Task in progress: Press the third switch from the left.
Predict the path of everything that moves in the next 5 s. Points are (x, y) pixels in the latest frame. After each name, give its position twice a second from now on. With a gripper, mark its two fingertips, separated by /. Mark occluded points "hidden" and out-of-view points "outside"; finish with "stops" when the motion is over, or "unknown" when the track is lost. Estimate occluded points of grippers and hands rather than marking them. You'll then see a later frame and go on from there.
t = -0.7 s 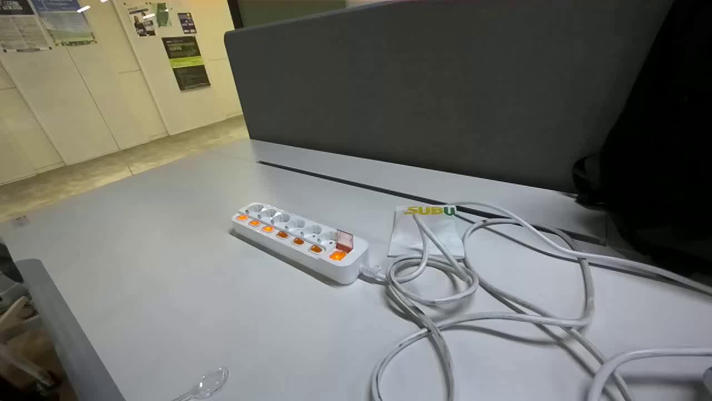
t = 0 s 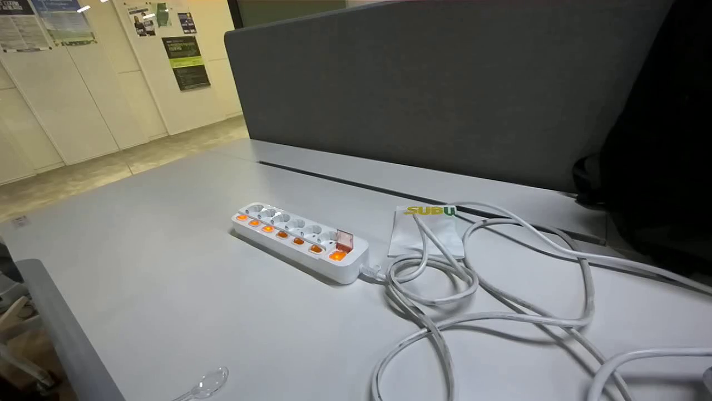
gripper: outside outside (168, 5)/(138, 50) (278, 115)/(236, 126) (277, 163)/(260, 165) (255, 183)/(255, 183) (257, 182)/(257, 182) (268, 195)/(267, 194) (264, 218)/(264, 218) (267, 228)/(267, 228) (269, 226)/(269, 226)

